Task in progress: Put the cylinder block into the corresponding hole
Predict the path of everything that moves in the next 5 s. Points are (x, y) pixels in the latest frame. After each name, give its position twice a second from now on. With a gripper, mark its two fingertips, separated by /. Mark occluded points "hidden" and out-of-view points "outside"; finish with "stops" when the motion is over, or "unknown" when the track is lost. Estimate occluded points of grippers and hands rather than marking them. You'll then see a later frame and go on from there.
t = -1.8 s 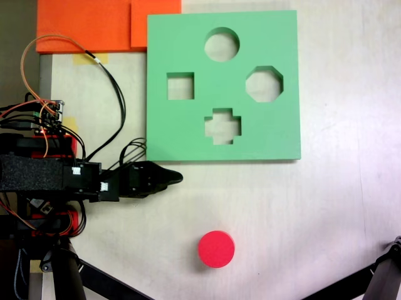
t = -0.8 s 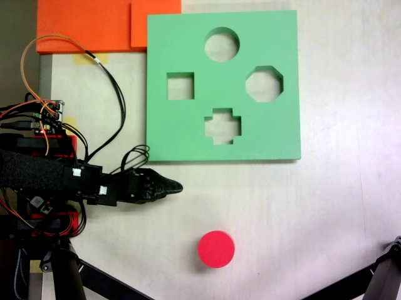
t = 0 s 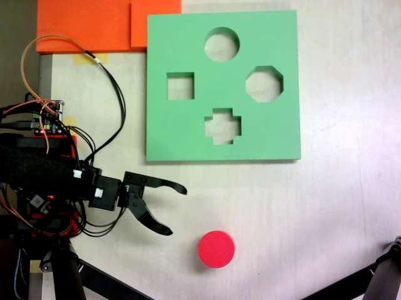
red cylinder block: (216, 249) (216, 249) (216, 249) (226, 244) (232, 239) (234, 214) (236, 142) (238, 43) (229, 29) (221, 36) (221, 36)
black robot gripper: (185, 193)/(172, 234) (189, 202)/(149, 254) (220, 215)/(181, 265) (236, 220)/(209, 264) (245, 221)/(226, 261) (244, 195)/(231, 238) (238, 122)/(242, 166) (228, 22)/(254, 59) (218, 9)/(247, 43) (209, 17)/(239, 50) (209, 17)/(238, 49)

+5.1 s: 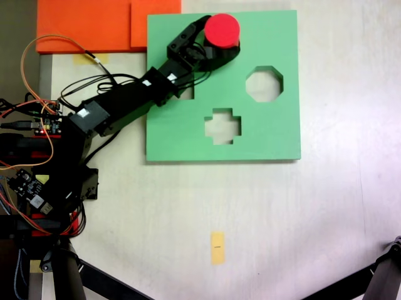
black robot gripper: (210, 17)/(239, 49) (210, 22)/(241, 64) (195, 75)/(217, 99) (183, 136)/(196, 139) (180, 162)/(187, 163) (178, 181)/(182, 180) (178, 188)/(181, 188) (178, 185)/(182, 184) (178, 176)/(182, 174) stops

